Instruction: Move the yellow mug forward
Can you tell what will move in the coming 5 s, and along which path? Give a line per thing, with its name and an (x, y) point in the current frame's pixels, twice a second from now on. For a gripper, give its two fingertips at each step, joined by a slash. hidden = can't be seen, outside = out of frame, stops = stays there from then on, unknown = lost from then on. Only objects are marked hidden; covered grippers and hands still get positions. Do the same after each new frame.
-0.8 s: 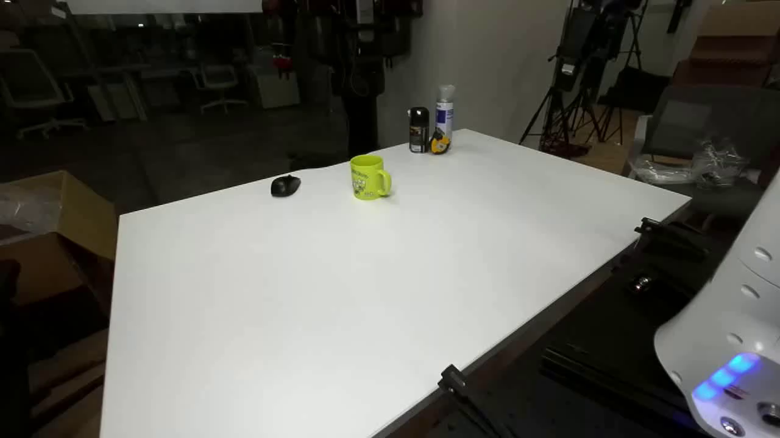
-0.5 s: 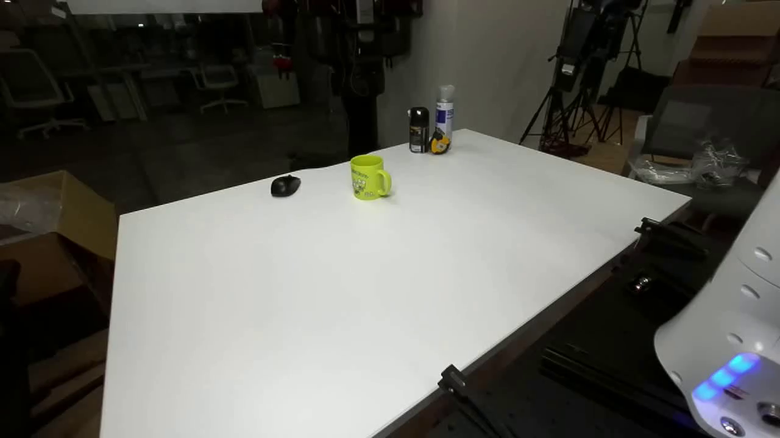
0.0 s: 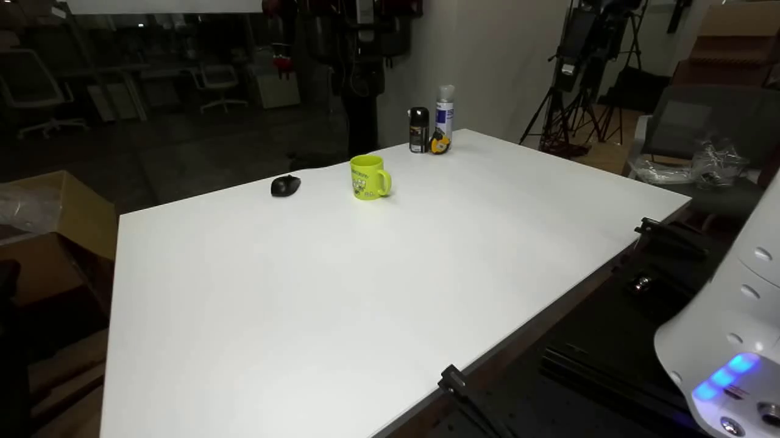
gripper: (584, 87)/(564, 92) (584, 87)/(564, 92) (557, 85)/(533, 91) (507, 123)/(481, 133) (490, 123)/(460, 130) (442, 122)/(408, 127) (422, 136)/(389, 142) (411, 148)/(379, 154) (399, 141)/(369, 147) (395, 148)/(365, 154) (399, 153)/(370, 159)

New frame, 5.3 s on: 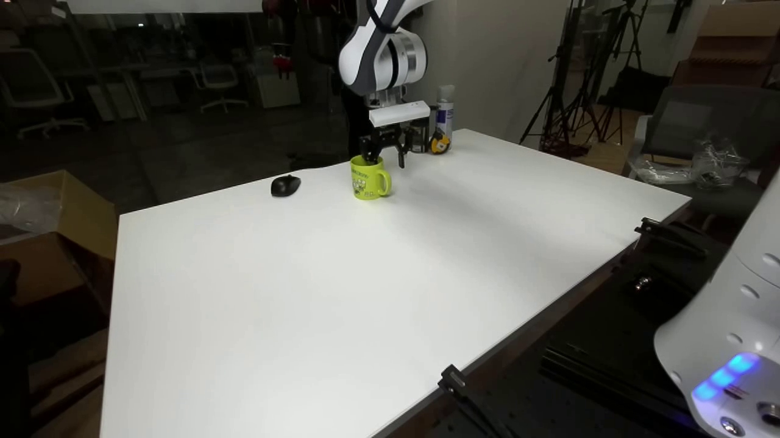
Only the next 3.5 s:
yellow-green mug: (369, 178) (371, 179) (367, 183) (363, 186) (370, 191) (379, 196) (395, 214) (402, 225)
gripper: (401, 167)/(377, 172) (390, 175)/(382, 177) (382, 179)/(379, 180) (377, 181)/(374, 182) (377, 181)/(374, 182) (388, 185)/(385, 186) (413, 207)/(410, 208) (417, 216)/(410, 219)

